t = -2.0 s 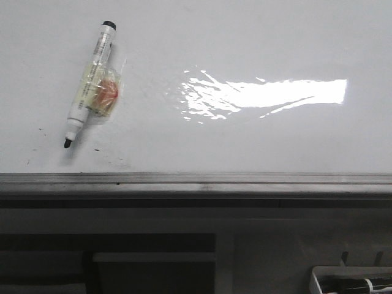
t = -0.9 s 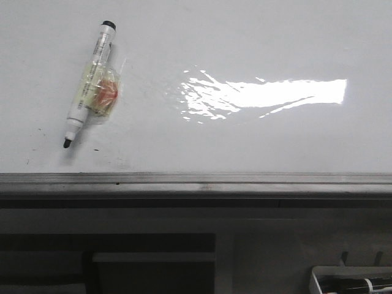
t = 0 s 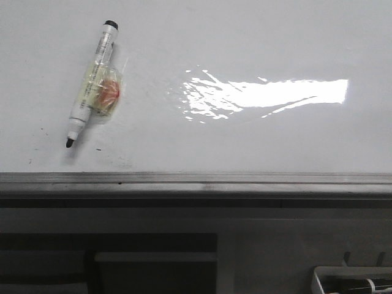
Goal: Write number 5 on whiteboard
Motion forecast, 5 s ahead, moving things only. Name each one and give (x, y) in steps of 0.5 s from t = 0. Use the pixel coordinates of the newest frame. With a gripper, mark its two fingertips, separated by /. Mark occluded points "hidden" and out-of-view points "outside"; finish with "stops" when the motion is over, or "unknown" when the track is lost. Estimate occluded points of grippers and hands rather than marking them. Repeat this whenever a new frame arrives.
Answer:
white marker with taped red magnet: (93, 85) (93, 85) (93, 85) (116, 61) (138, 38) (171, 51) (189, 59) (187, 58) (190, 59) (191, 63) (203, 69)
robot's left gripper: outside outside (58, 119)/(89, 112) (78, 131)/(86, 130) (124, 82)/(129, 89) (157, 99)/(160, 112) (157, 99)/(160, 112) (157, 101)/(159, 113) (157, 100)/(160, 112) (156, 103)/(159, 116) (141, 80)/(160, 121)
robot's right gripper: outside outside outside outside outside outside (210, 24)/(242, 25) (217, 38)/(228, 37) (203, 24)/(237, 23) outside/(212, 1) (195, 11)/(207, 12)

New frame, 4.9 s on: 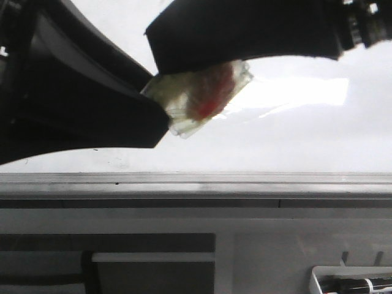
white marker with taped red magnet: (191, 75) (248, 47) (265, 21) (247, 30) (260, 41) (264, 64) (287, 83) (275, 115) (265, 41) (282, 41) (299, 42)
robot's left gripper: (151, 94)/(165, 128) outside outside stops
robot's right gripper: (194, 5)/(206, 6) outside outside outside outside (262, 31)/(270, 28) (278, 49)/(287, 46) (262, 86)/(270, 83) (259, 2)/(268, 0) (255, 21)/(265, 19) (276, 25)/(285, 23)

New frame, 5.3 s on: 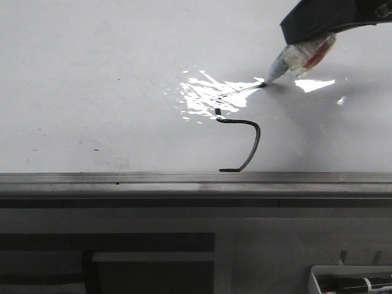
white marker with taped red magnet: (309, 43) (296, 43) (270, 48) (228, 62) (225, 54) (206, 40) (136, 59) (135, 77) (145, 91) stops
robot's left gripper: outside outside (87, 65)/(86, 87) (172, 112)/(183, 144) (178, 121)/(181, 131) (173, 103)/(179, 107) (132, 116)/(140, 115) (131, 132)/(139, 131) (123, 135)/(147, 130) (117, 131)/(162, 121) outside
robot's right gripper: (312, 19)/(321, 17) outside outside outside outside outside outside outside outside outside outside

